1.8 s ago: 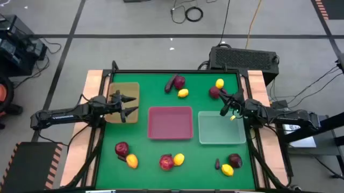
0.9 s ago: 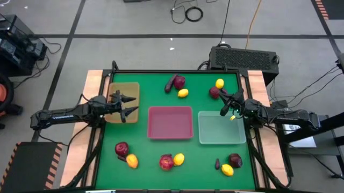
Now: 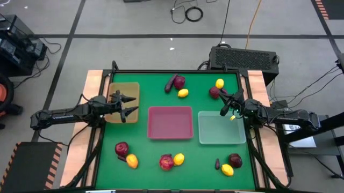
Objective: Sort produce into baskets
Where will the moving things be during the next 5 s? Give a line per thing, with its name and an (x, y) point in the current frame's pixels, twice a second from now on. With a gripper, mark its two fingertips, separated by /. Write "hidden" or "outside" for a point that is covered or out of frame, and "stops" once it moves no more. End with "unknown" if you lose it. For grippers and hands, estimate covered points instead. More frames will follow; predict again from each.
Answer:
robot's left gripper: (137, 99)/(139, 107) (137, 99)/(139, 107) (137, 99)/(139, 107) (137, 99)/(139, 107) (137, 99)/(139, 107) (136, 98)/(138, 106) (136, 98)/(138, 106) (136, 95)/(138, 101) (137, 93)/(138, 100) (143, 94)/(142, 105) (151, 105)/(151, 117)
robot's right gripper: (218, 94)/(218, 94) (218, 94)/(218, 94) (218, 94)/(218, 94) (218, 94)/(218, 94) (218, 94)/(218, 94) (218, 93)/(218, 93) (216, 95)/(216, 95) (214, 96)/(214, 96) (197, 104)/(197, 104) (179, 115)/(179, 115) (180, 130)/(180, 130)

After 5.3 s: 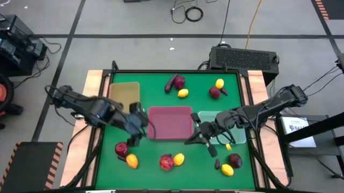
dark red onion: (122, 149) hidden (122, 149) (122, 149) hidden hidden hidden hidden hidden (123, 145) (124, 138)
robot's left gripper: (148, 123)/(147, 135) (133, 133)/(129, 145) (119, 117)/(118, 129) (117, 120)/(117, 132) (123, 127)/(121, 142) (124, 137)/(121, 151) (125, 140)/(121, 154) (124, 140)/(122, 154) (120, 142)/(123, 155) (120, 140)/(124, 152) (120, 140)/(123, 152)
robot's right gripper: (185, 144)/(185, 144) (183, 138)/(183, 138) (180, 138)/(180, 138) (178, 139)/(178, 139) (178, 139)/(178, 139) (180, 143)/(180, 143) stops

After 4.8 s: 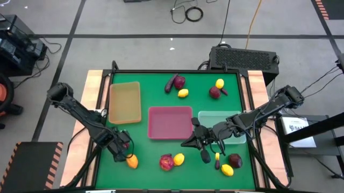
dark red onion: (123, 145) (125, 128) hidden hidden (121, 96) stops
robot's left gripper: (120, 141)/(123, 152) (123, 132)/(126, 143) (118, 101)/(127, 107) (117, 88)/(127, 92) (117, 93)/(127, 97) (117, 93)/(128, 98) (131, 90)/(141, 96) (156, 115)/(158, 125) (162, 138)/(160, 153) (167, 153)/(161, 169) (170, 156)/(164, 171)
robot's right gripper: (181, 145)/(181, 145) (179, 141)/(179, 141) (178, 135)/(178, 135) (180, 132)/(180, 132) (179, 124)/(179, 124) (179, 124)/(179, 124) (179, 124)/(179, 124) (179, 124)/(179, 124) (179, 124)/(179, 124) (181, 131)/(181, 131) (184, 133)/(184, 133)

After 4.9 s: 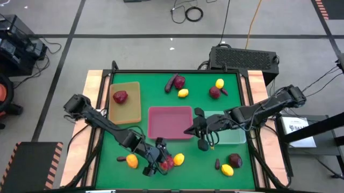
robot's left gripper: (170, 156)/(164, 171) (170, 155)/(165, 170) (170, 157)/(167, 166) (169, 158)/(167, 165) (170, 158)/(168, 164) (169, 158)/(167, 164) (169, 160)/(168, 162) (167, 155)/(167, 155) (155, 124)/(155, 124) (161, 152)/(161, 152) (171, 161)/(170, 162)

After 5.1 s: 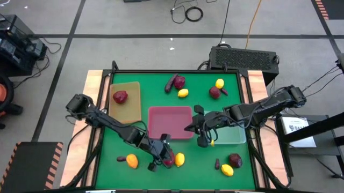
bright red onion: (168, 159) (169, 158) (169, 158) (164, 150) (153, 130) (142, 110) (138, 107) (134, 105) (130, 102) stops
robot's left gripper: (172, 158)/(171, 161) (173, 157)/(170, 164) (173, 158)/(170, 164) (171, 159)/(171, 160) (169, 152)/(168, 153) (145, 106)/(145, 106) (132, 96)/(132, 97) (126, 86)/(130, 89) (141, 90)/(144, 94) (154, 101)/(158, 103) (170, 85)/(175, 86)
robot's right gripper: (185, 130)/(185, 130) (185, 130)/(185, 130) (185, 130)/(185, 130) (185, 130)/(185, 130) (185, 130)/(185, 130) (184, 129)/(184, 129) (183, 128)/(183, 128) (181, 119)/(181, 119) (180, 112)/(180, 112) (187, 91)/(187, 91) (203, 84)/(205, 82)

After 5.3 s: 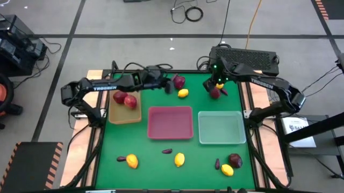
dark red onion: (214, 92) (214, 92) (214, 92) (213, 93) (200, 92) (170, 84) (148, 94) (131, 105) (128, 107) (128, 114) (124, 114)
robot's left gripper: (171, 80)/(176, 82) (170, 86)/(174, 89) (169, 88)/(173, 91) (159, 84)/(164, 88) (136, 73)/(142, 77) (125, 81)/(131, 82) (120, 78)/(126, 78) (121, 78)/(127, 78) (122, 79)/(128, 80) (122, 78)/(128, 79) (124, 77)/(130, 78)
robot's right gripper: (207, 83)/(213, 79) (209, 88)/(218, 83) (210, 94)/(219, 89) (210, 96)/(218, 92) (200, 93)/(206, 88) (168, 88)/(172, 81) (146, 99)/(149, 91) (130, 108)/(132, 100) (127, 111)/(129, 103) (129, 110)/(133, 101) (143, 100)/(148, 91)

